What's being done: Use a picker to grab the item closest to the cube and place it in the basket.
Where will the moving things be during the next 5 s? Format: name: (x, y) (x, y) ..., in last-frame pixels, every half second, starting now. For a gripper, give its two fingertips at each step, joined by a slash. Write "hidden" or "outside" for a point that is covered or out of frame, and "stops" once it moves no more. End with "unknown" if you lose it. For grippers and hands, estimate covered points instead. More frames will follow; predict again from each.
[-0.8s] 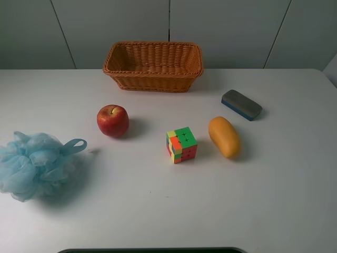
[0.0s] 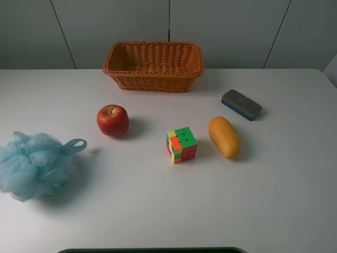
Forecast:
orange-yellow mango: (225, 137) (225, 137) (225, 137) (225, 137) (225, 137) (225, 137) (225, 137) (226, 135) (227, 36) (192, 22) (154, 32)
black robot gripper: outside outside outside (250, 75)/(292, 64) (216, 115)/(251, 104) (209, 143)/(242, 131) (209, 150)/(237, 140) (212, 146)/(237, 136) (210, 42)/(240, 32) (180, 30)/(204, 23) (147, 41)/(165, 36)

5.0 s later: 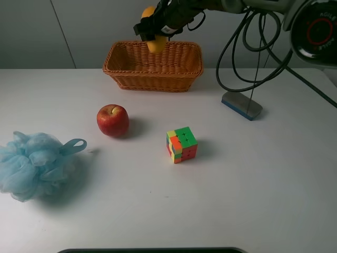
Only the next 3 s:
orange-yellow mango: (154, 30) (155, 58) (155, 66) stops
black robot gripper: (147, 40)/(164, 36) (142, 48)/(170, 42) (142, 25)/(173, 17) outside outside outside outside

